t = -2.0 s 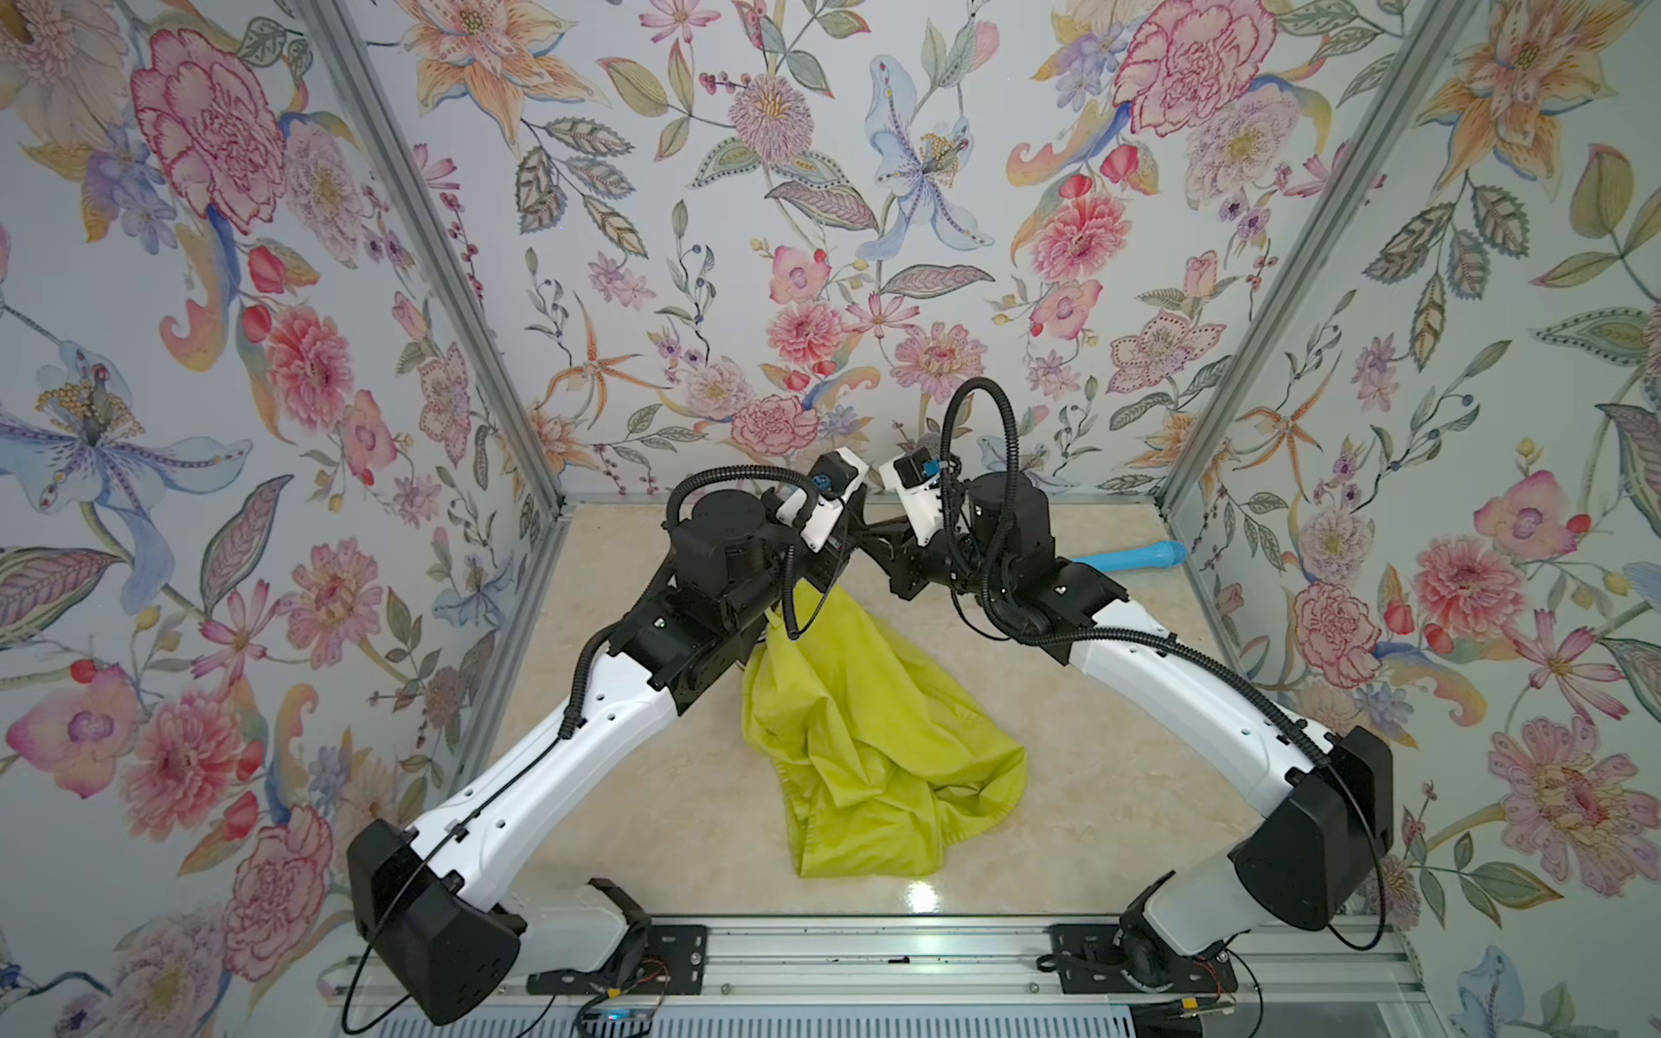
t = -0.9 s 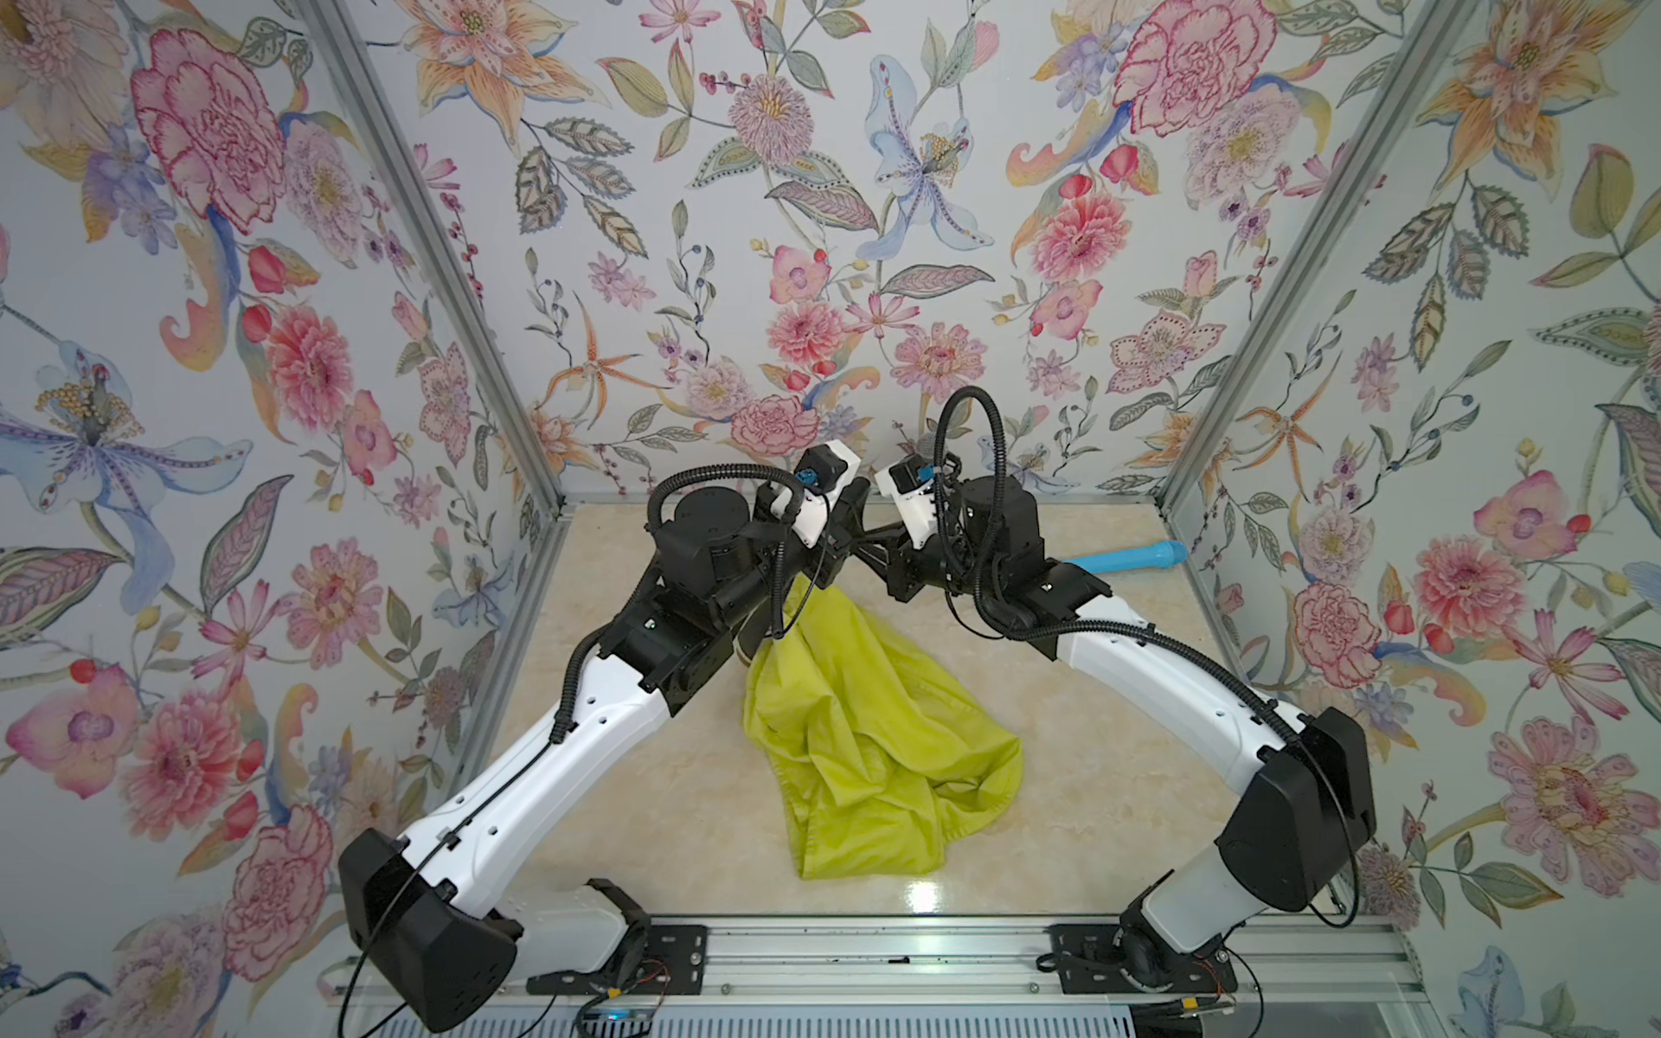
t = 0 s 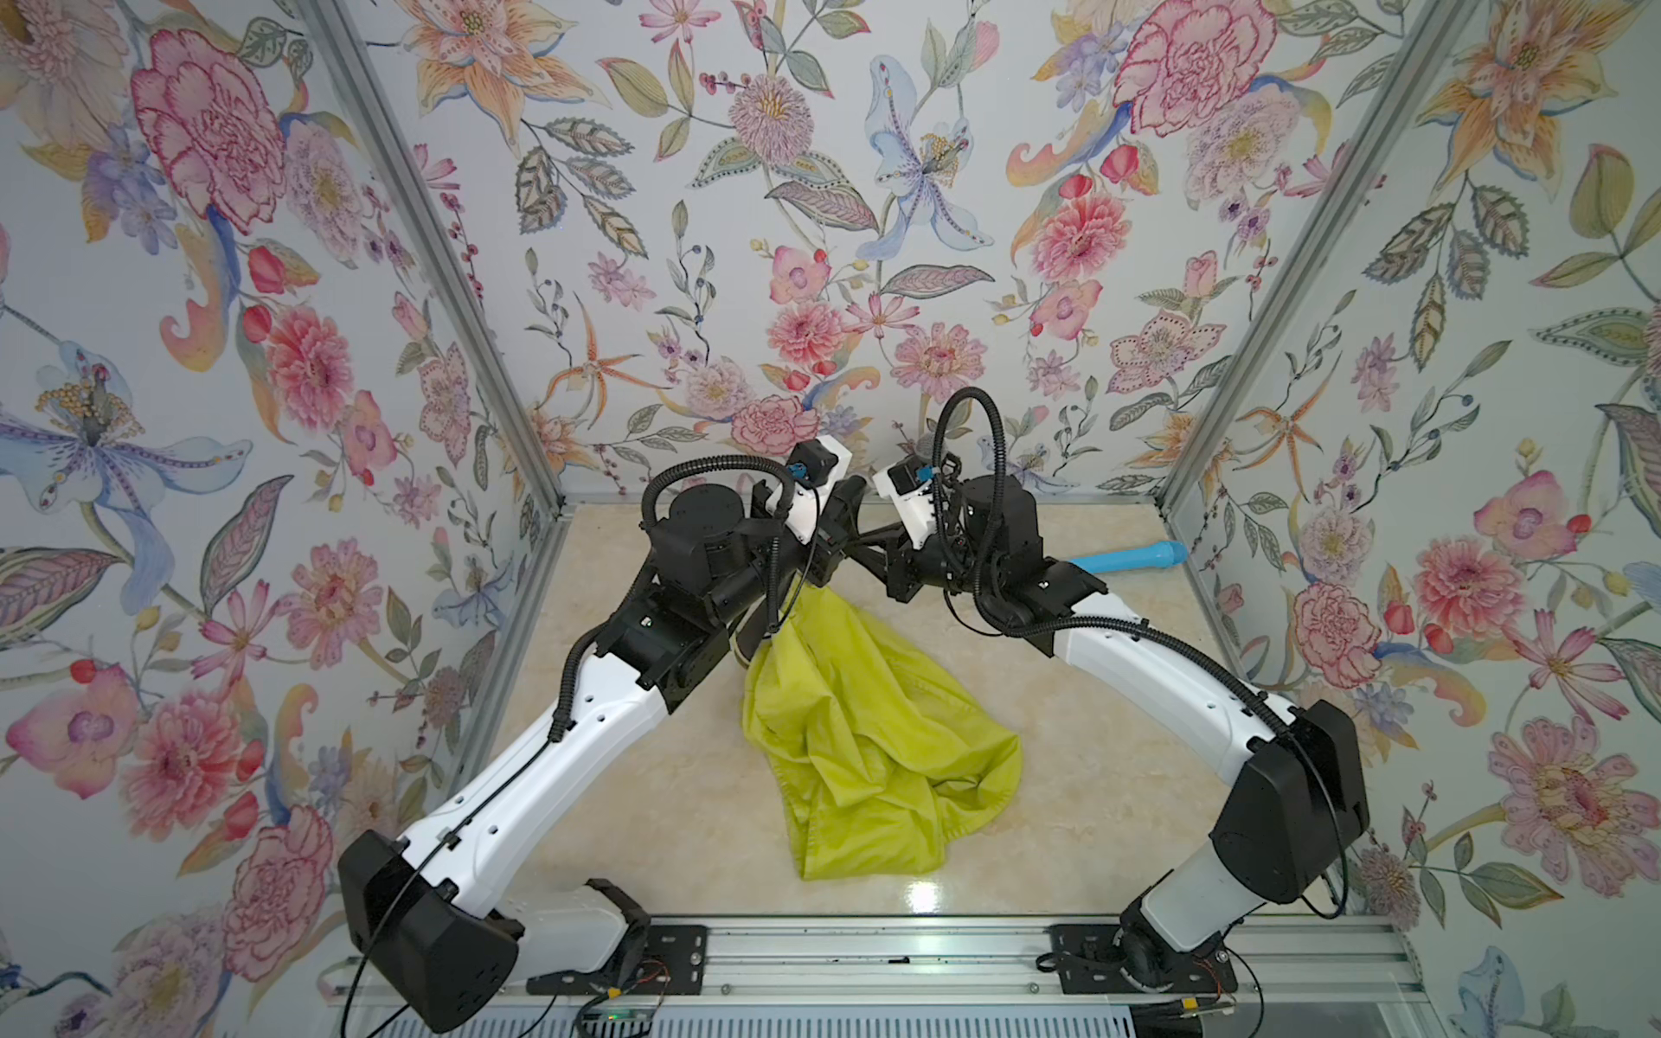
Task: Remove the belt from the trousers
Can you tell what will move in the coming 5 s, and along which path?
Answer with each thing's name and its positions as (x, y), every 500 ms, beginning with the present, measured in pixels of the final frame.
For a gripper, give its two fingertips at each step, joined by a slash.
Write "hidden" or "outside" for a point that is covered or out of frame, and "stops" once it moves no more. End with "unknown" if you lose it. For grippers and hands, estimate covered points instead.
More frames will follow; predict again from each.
robot's left gripper: (857, 481)/(861, 484) (857, 484)/(861, 487) (823, 435)/(827, 437) (831, 438)/(834, 441) (826, 443)/(829, 446) (791, 504)/(818, 526) (806, 486)/(856, 541) (872, 473)/(901, 531) (869, 497)/(872, 501) stops
robot's right gripper: (847, 549)/(851, 546) (851, 551)/(854, 548) (899, 596)/(924, 584) (875, 566)/(910, 538) (850, 538)/(856, 533) (899, 536)/(908, 530) (920, 545)/(929, 539) (915, 552)/(925, 546) (886, 562)/(914, 543) (895, 527)/(913, 518) (894, 547)/(909, 541)

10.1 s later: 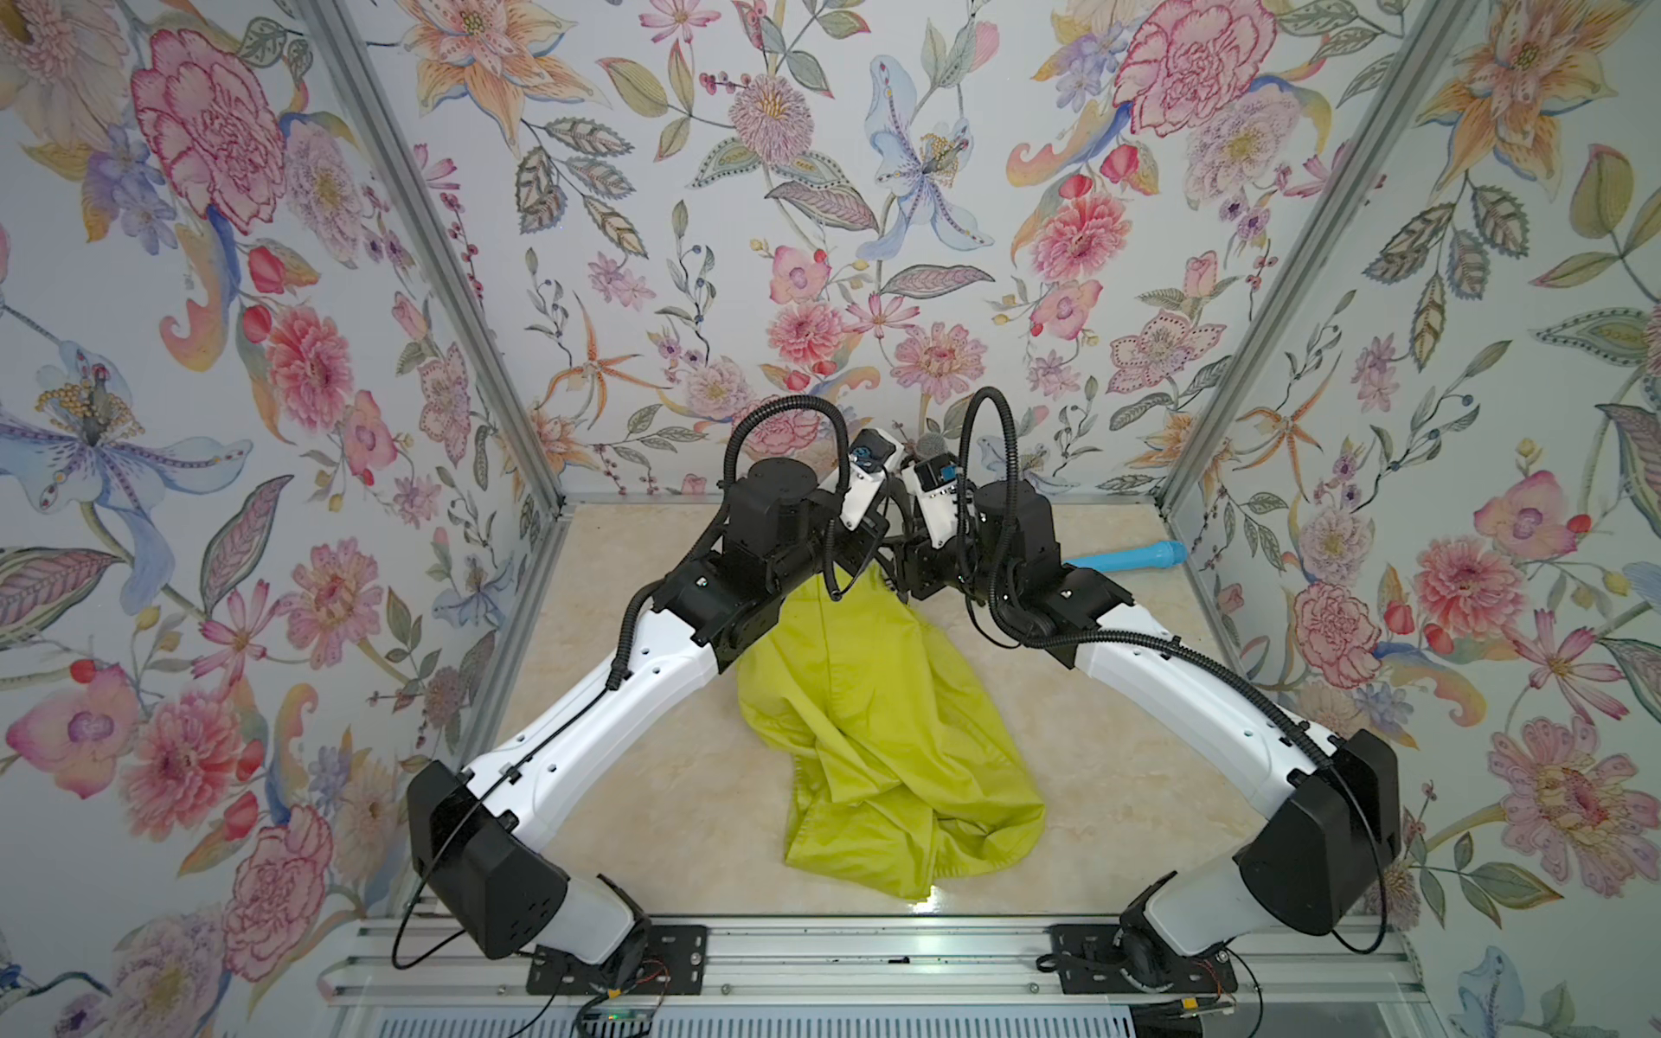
black belt: (833, 545) (807, 550) (794, 550) (779, 540) (773, 550) (812, 555) (822, 555) (830, 555) stops
robot's left gripper: (884, 487)/(887, 489) (842, 491)/(845, 494) (797, 487)/(801, 490) (795, 467)/(799, 469) (793, 483)/(796, 485) (791, 496)/(825, 529) (834, 474)/(869, 522) (873, 500)/(876, 503) stops
robot's right gripper: (868, 545)/(900, 528) (856, 543)/(864, 537) (863, 563)/(875, 553) (852, 559)/(882, 535) (827, 551)/(833, 546) (890, 546)/(899, 540) (900, 551)/(910, 546) (904, 555)/(916, 548) (889, 534)/(913, 523) (901, 535)/(914, 530) (910, 545)/(927, 541)

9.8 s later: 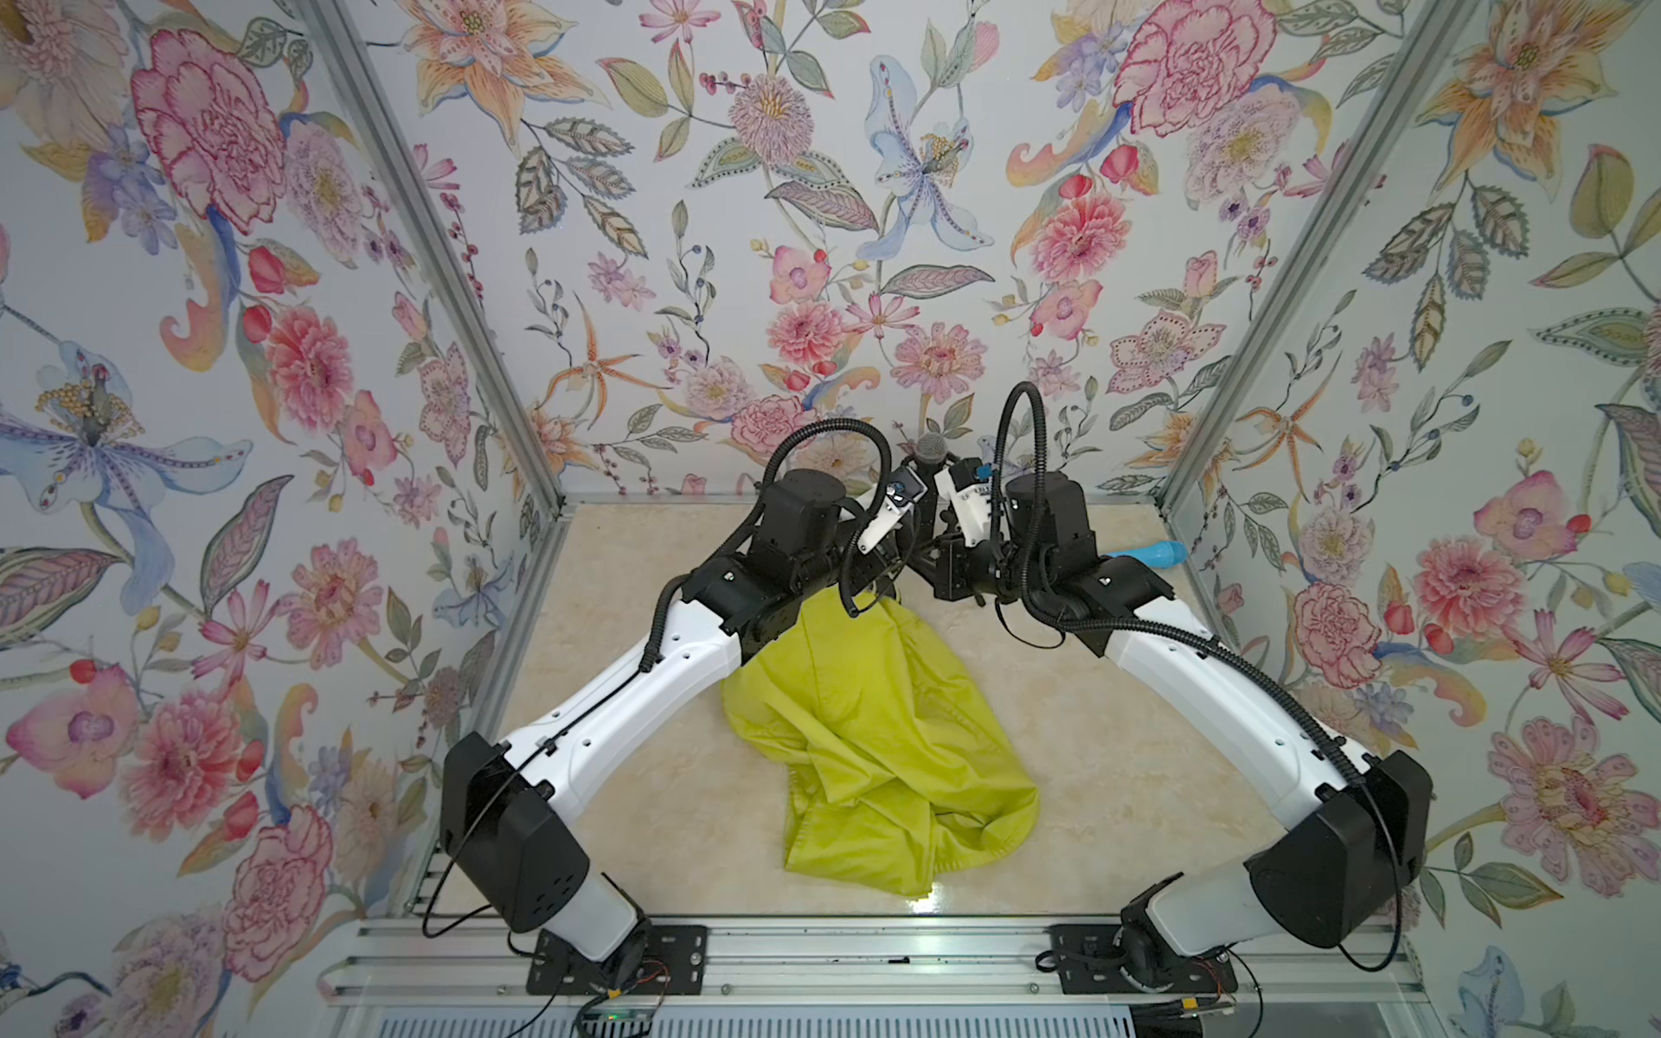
black belt: (841, 555) (841, 552) (841, 549) (841, 548) (841, 548) (823, 567) (777, 625) (763, 662) stops
robot's left gripper: (886, 517)/(888, 521) (892, 513)/(895, 516) (888, 503)/(892, 507) (888, 503)/(892, 507) (891, 500)/(894, 503) (890, 487)/(894, 490) (765, 524)/(783, 528) (727, 592)/(766, 607) (762, 648)/(795, 675) (745, 669)/(778, 696) (743, 692)/(762, 709)
robot's right gripper: (904, 556)/(908, 556) (895, 554)/(901, 553) (904, 547)/(926, 542) (908, 546)/(918, 544) (900, 554)/(906, 553) (901, 553)/(905, 552) (876, 618)/(898, 611) (855, 673)/(876, 664) (882, 682)/(904, 679) (888, 680)/(909, 677) (908, 672)/(932, 671)

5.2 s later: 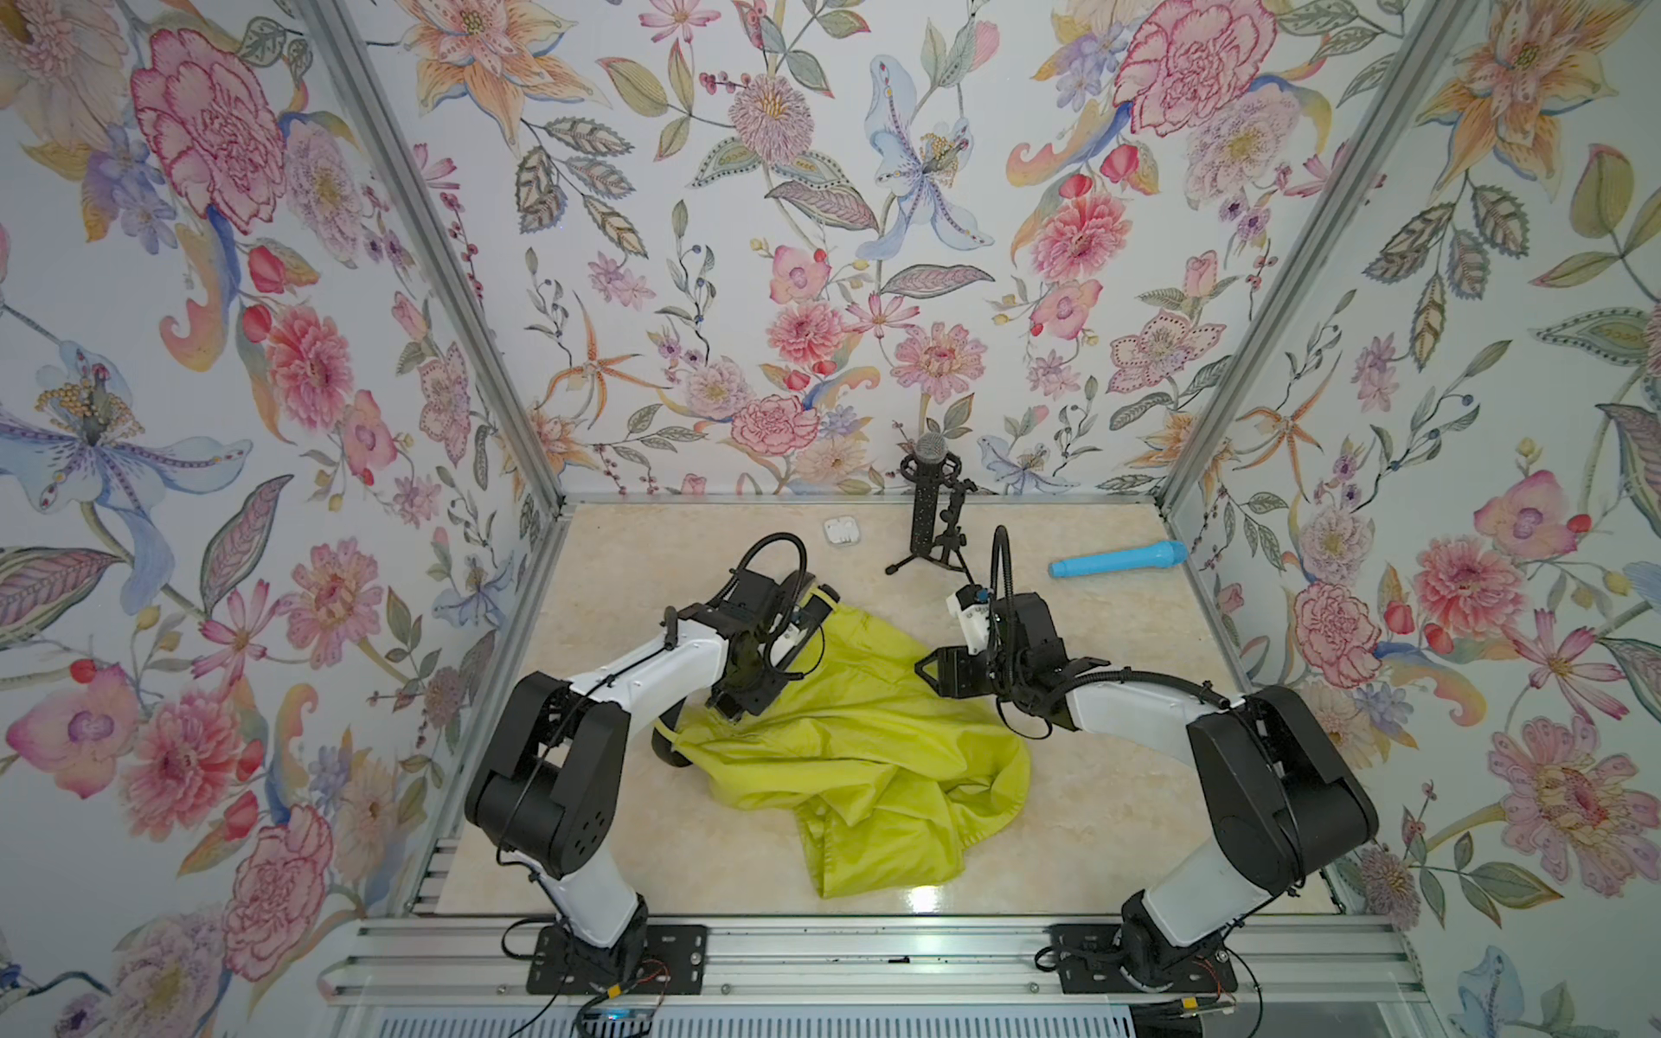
yellow-green trousers: (851, 745) (867, 740) (894, 744) (935, 732) (937, 729) (937, 731) (937, 734) (949, 732) (978, 727) stops
black belt: (753, 670) (765, 642) (807, 622) (870, 601) (875, 612) (878, 615) (880, 615) (875, 604) (882, 594) (862, 631) (867, 633)
robot's left gripper: (748, 680)/(767, 697) (816, 597)/(834, 619) (824, 588)/(842, 612) (799, 658)/(815, 685) (807, 611)/(836, 655) (872, 554)/(901, 598) (910, 575)/(929, 609) (895, 611)/(898, 617) (770, 651)/(787, 671) (881, 527)/(912, 577) (951, 543)/(967, 583)
robot's right gripper: (915, 668)/(942, 665) (865, 660)/(901, 628) (830, 604)/(839, 596) (933, 588)/(936, 587) (906, 594)/(909, 593) (900, 594)/(903, 592) (916, 585)/(919, 584) (953, 578)/(956, 577) (978, 579)/(981, 579) stops

